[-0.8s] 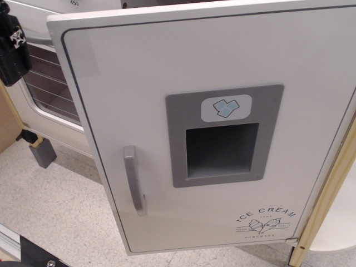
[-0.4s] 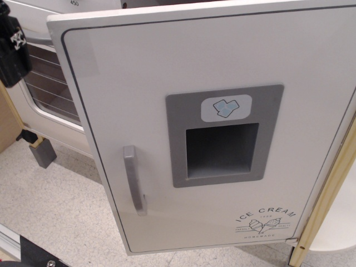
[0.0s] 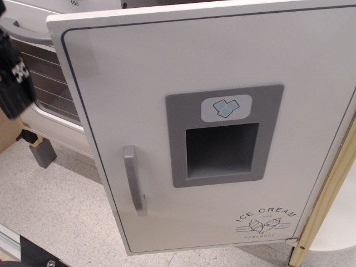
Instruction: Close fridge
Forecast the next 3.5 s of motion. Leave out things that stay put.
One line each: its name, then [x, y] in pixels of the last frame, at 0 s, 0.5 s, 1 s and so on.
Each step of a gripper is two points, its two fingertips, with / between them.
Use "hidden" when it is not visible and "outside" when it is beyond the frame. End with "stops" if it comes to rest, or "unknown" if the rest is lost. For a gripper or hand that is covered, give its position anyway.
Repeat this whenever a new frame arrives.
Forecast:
white toy fridge door: [211, 118] [211, 118] [211, 118] [212, 116] [216, 106] [224, 95] [229, 91] [233, 88]
black robot gripper: [0, 96]/[12, 118] [42, 138]/[79, 161] [82, 157]/[134, 177] [115, 139]/[165, 152] [122, 111]/[171, 118] [119, 92]/[167, 95] [127, 77]/[174, 79] [133, 66]/[179, 66]

